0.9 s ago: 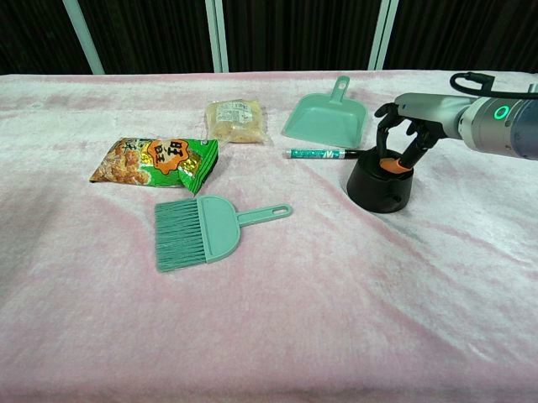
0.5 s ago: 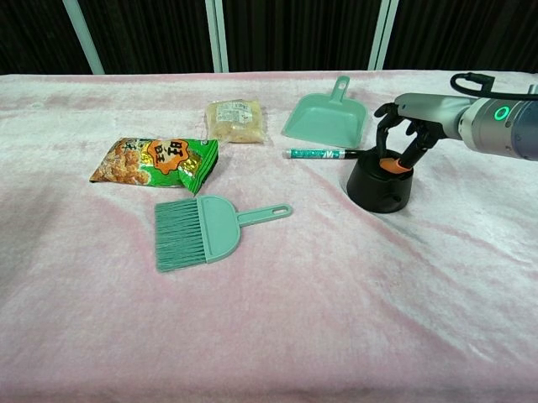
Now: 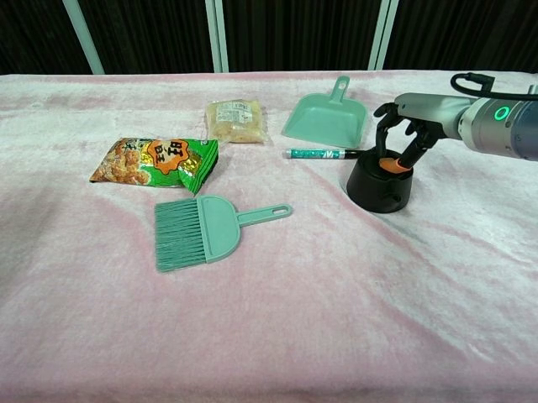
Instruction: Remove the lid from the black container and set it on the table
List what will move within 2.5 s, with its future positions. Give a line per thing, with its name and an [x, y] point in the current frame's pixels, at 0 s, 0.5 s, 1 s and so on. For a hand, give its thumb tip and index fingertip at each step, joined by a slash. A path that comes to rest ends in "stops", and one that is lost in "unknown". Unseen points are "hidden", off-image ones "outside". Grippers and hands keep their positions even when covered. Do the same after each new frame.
round black lid with brown knob: [386, 165] [385, 164] [390, 144] [478, 140] [498, 207] [486, 220]
five-fingered robot hand: [382, 163]/[382, 156] [381, 160]/[381, 154] [387, 138]/[388, 132] [474, 133]/[475, 127] [493, 201]/[493, 194] [498, 223]/[477, 176]

